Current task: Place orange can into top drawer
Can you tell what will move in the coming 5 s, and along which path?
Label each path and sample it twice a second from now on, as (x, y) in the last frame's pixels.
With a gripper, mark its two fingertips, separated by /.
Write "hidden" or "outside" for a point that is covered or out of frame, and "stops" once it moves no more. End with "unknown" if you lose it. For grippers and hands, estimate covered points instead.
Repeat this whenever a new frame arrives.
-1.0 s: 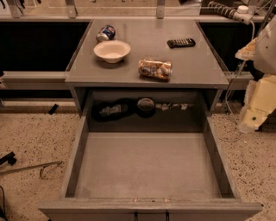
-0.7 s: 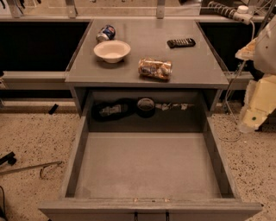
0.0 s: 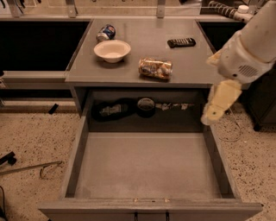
orange can: (155, 69) (155, 69) (155, 69) (155, 69) (155, 69) (155, 69) (155, 69) (155, 69) (155, 69) (157, 71) (165, 75)
robot gripper: (207, 121)/(208, 61) (194, 115)/(198, 61) (181, 108)/(188, 60) (171, 91)/(178, 46) (162, 81)/(169, 40) (158, 81)/(165, 43) (155, 82)/(163, 47) (154, 82)/(161, 51) (154, 79)/(158, 60) (156, 79)/(159, 62) (163, 83)/(168, 66)

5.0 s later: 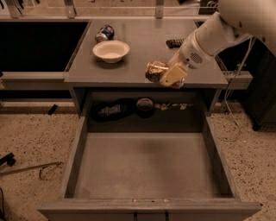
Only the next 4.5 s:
orange can: (165, 75) (166, 96) (160, 120) (156, 126) (151, 139) (148, 149) (145, 153) (143, 156) stops
robot gripper: (163, 83)/(168, 66) (164, 103)/(168, 86) (158, 129)/(163, 111) (155, 134)/(159, 117) (149, 146)/(154, 130) (147, 156)/(152, 140) (143, 160)/(151, 145) (140, 162)/(149, 148) stops

